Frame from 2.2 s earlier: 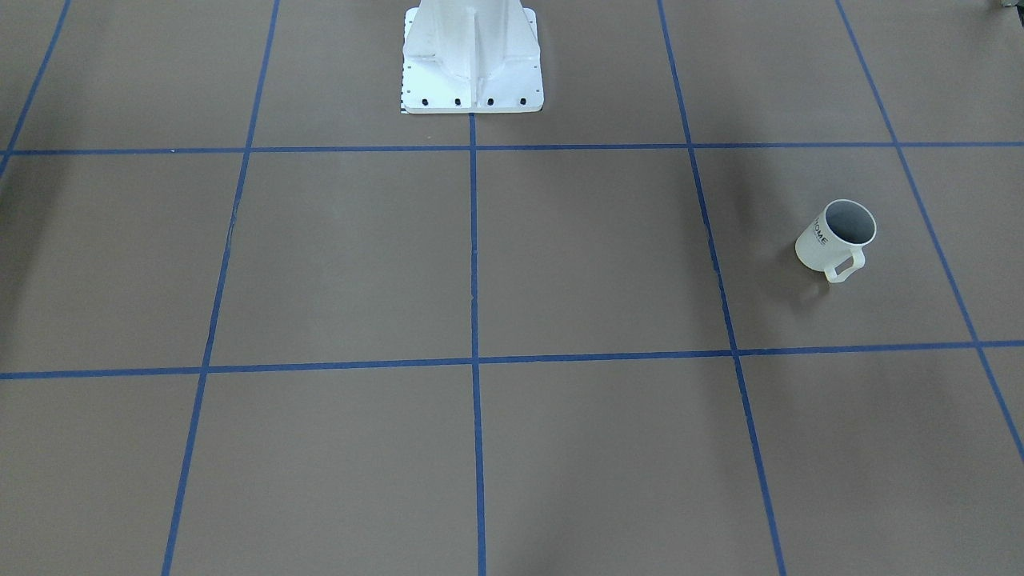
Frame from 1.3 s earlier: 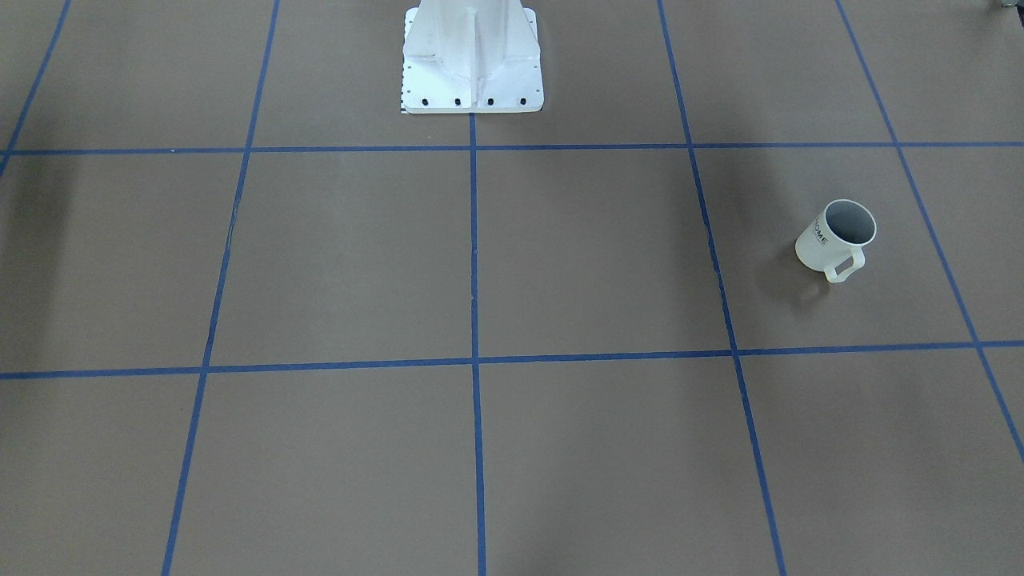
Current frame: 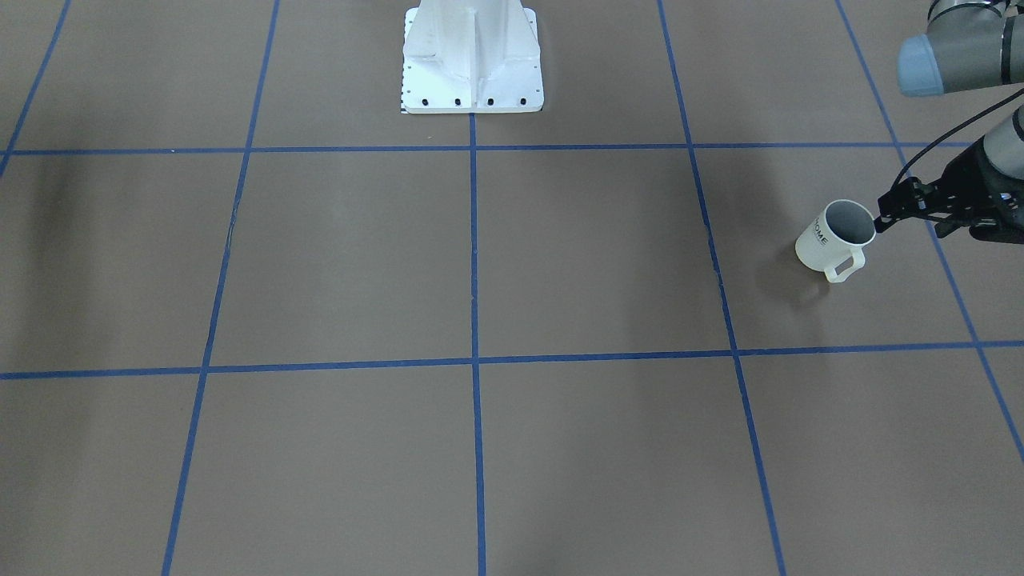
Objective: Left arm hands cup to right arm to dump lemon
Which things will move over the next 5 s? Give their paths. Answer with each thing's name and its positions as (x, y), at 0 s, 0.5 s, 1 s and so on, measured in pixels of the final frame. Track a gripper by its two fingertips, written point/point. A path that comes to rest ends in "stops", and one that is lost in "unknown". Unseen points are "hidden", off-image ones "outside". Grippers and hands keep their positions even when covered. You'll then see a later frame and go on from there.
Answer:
white HOME mug: (835, 238) (834, 240) (832, 243) (830, 245) (793, 252) (754, 259) (659, 287) (579, 306) (522, 312) (479, 308) (459, 291)
yellow-green lemon: hidden hidden hidden hidden hidden hidden (603, 309) (570, 313) (515, 319) (472, 316) (451, 299)
robot's left gripper: (934, 234)/(877, 229) (905, 234)/(851, 228) (892, 241)/(847, 236) (862, 241)/(859, 241) (845, 223)/(843, 223) (790, 244)/(788, 245) (663, 273)/(661, 274) (582, 305)/(580, 307) (537, 304)/(535, 305) (502, 292)/(500, 293) (480, 277)/(478, 278)
robot's right gripper: outside outside outside outside outside (48, 258)/outside (213, 278)/(132, 328) (365, 256)/(296, 293) (421, 236)/(359, 266) (447, 234)/(388, 260) (454, 231)/(396, 257)

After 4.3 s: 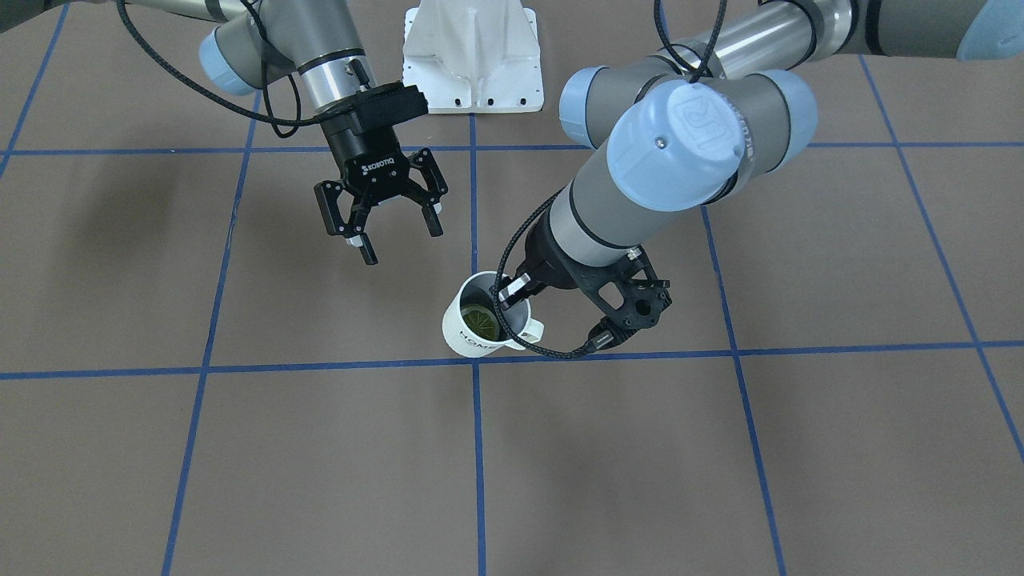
white HOME mug: (486, 315) (466, 297) (446, 279) (436, 263) (434, 256) (435, 253) (435, 250) (431, 241) (426, 232) (421, 229) (417, 229)
yellow-green lemon: (480, 323) (459, 305) (438, 287) (428, 271) (426, 264) (427, 261) (427, 258) (423, 250) (418, 241) stops
robot's left gripper: (515, 297)/(513, 298) (485, 282)/(483, 283) (472, 259)/(469, 260) (465, 245)/(463, 246) (465, 240)/(462, 241) (461, 233)/(459, 234) (466, 234)/(463, 235) (463, 230)/(461, 231) (454, 217)/(451, 218) (450, 212)/(448, 212) (474, 189)/(435, 198)

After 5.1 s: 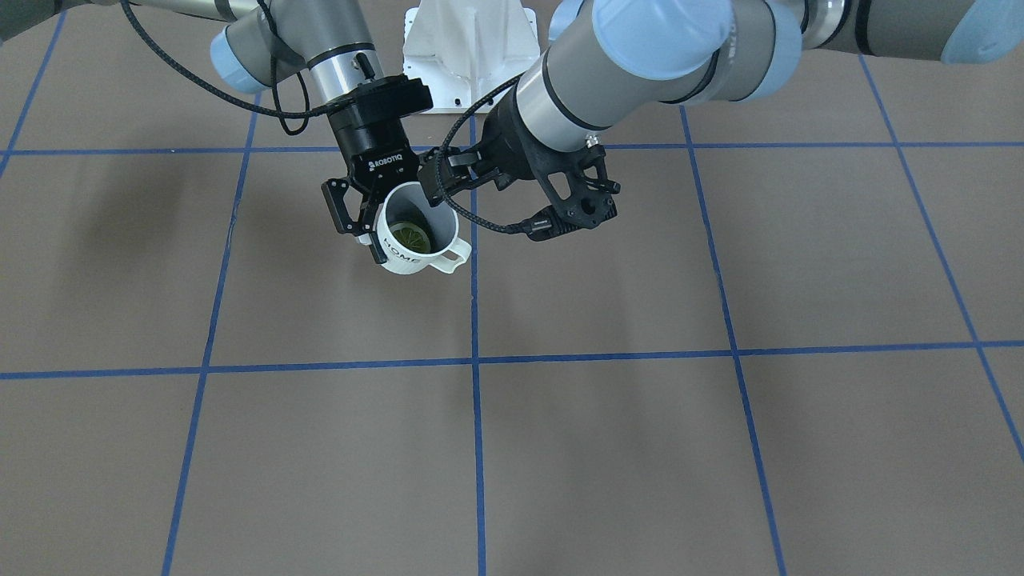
white HOME mug: (416, 229) (349, 246) (225, 243) (142, 235) hidden hidden hidden hidden hidden hidden hidden
yellow-green lemon: (410, 238) (350, 257) (236, 254) (160, 245) hidden hidden hidden hidden hidden hidden hidden
robot's left gripper: (489, 186)/(431, 199) (532, 227)/(467, 244) (560, 250)/(499, 269) (569, 257)/(507, 275) (581, 268)/(517, 281) (582, 270)/(518, 283) stops
robot's right gripper: (444, 239)/(387, 263) (378, 264)/(313, 282) (263, 262)/(198, 281) (133, 223)/(76, 246) outside outside outside outside outside outside outside

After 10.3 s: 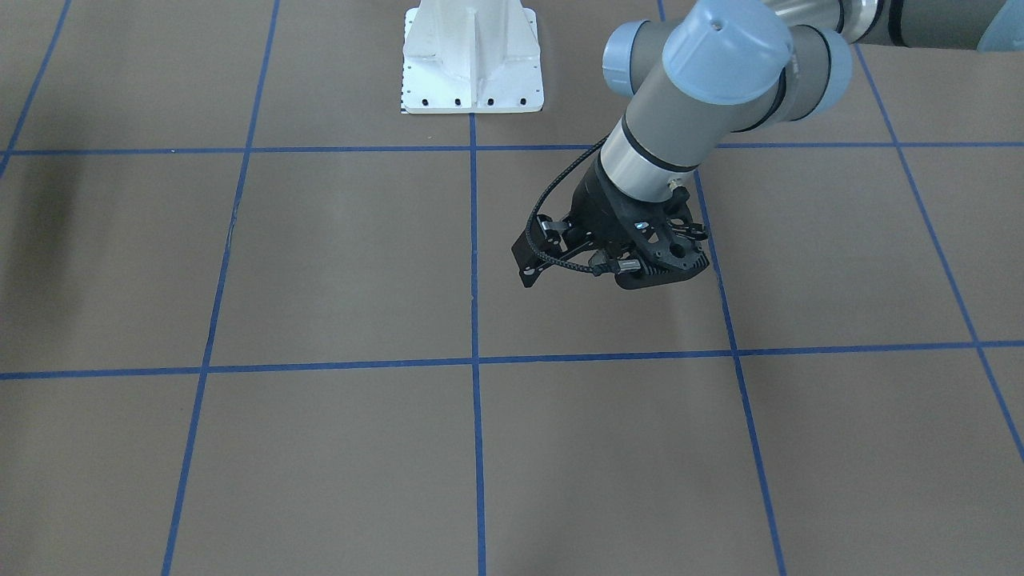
white HOME mug: hidden hidden (229, 350) (288, 318) (365, 276) (423, 244) (432, 243) (437, 240) stops
robot's left gripper: (588, 272)/(524, 281) (586, 271)/(522, 280) (577, 270)/(512, 275) (591, 270)/(524, 273) (590, 249)/(529, 252) (592, 241)/(538, 243) (572, 229)/(516, 227) (534, 219)/(481, 215) (519, 218)/(473, 215) (502, 220)/(462, 218) (491, 223)/(459, 221)
robot's right gripper: outside outside (231, 386)/(138, 397) (336, 333)/(257, 338) (419, 282)/(349, 282) (449, 272)/(382, 269) (454, 271)/(390, 266) (461, 264)/(399, 258) stops

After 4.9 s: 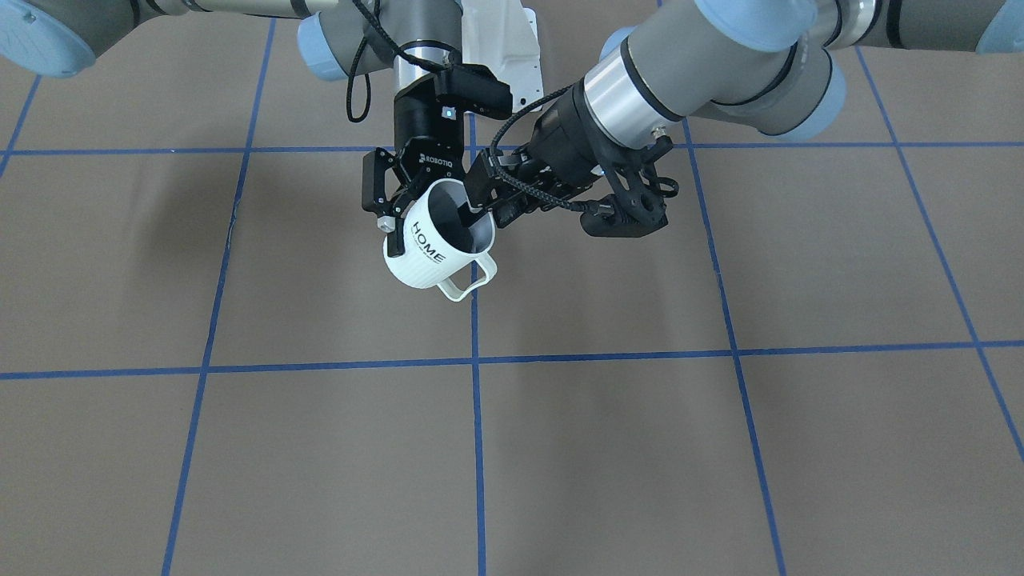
white HOME mug: (440, 237) (441, 235) (441, 234) (439, 234) (436, 235) (436, 236) (439, 239) (458, 249) (487, 265) (544, 309) (616, 368)
robot's left gripper: (495, 223)/(460, 221) (487, 225)/(458, 224) (482, 228)/(461, 227) (473, 227)/(468, 227) (466, 228)/(462, 228) (468, 231)/(465, 231) (474, 237)/(471, 237) (481, 243)/(479, 243) (507, 250)/(504, 250) (587, 300)/(584, 301) (681, 375)/(679, 376)

